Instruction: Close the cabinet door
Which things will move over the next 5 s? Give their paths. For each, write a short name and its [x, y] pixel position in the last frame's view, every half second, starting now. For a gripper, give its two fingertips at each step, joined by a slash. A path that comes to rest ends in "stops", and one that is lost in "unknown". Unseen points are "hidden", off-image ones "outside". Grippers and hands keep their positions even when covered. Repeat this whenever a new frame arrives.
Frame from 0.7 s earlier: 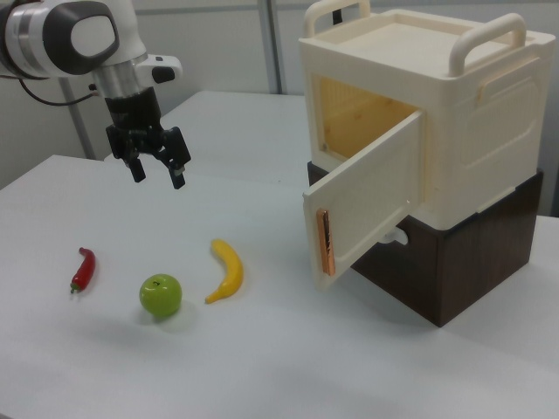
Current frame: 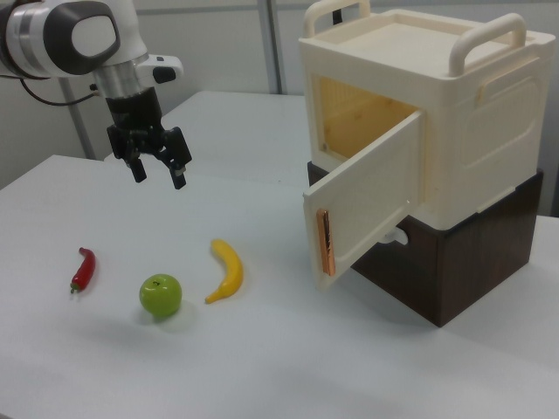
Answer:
cream cabinet door: [365, 196] [365, 196] [365, 196] [365, 196] [365, 196] [365, 196] [362, 193] [352, 183] [342, 173] [352, 157] [367, 138]
gripper: [182, 187]/[145, 181] [176, 191]/[153, 187] [167, 190]/[167, 190] [207, 170]/[206, 170] [263, 137]/[263, 137] [323, 149]/[323, 148] [369, 177]/[368, 177] [361, 187]/[360, 187] [335, 152]/[334, 152] [331, 123]/[331, 123] [360, 115]/[359, 114]

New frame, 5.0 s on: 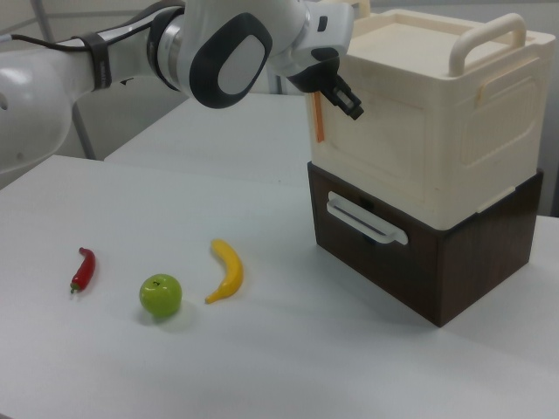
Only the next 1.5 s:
gripper: [360, 115]/[359, 114] [349, 124]/[349, 123] [250, 147]/[249, 147] [163, 167]/[162, 167]

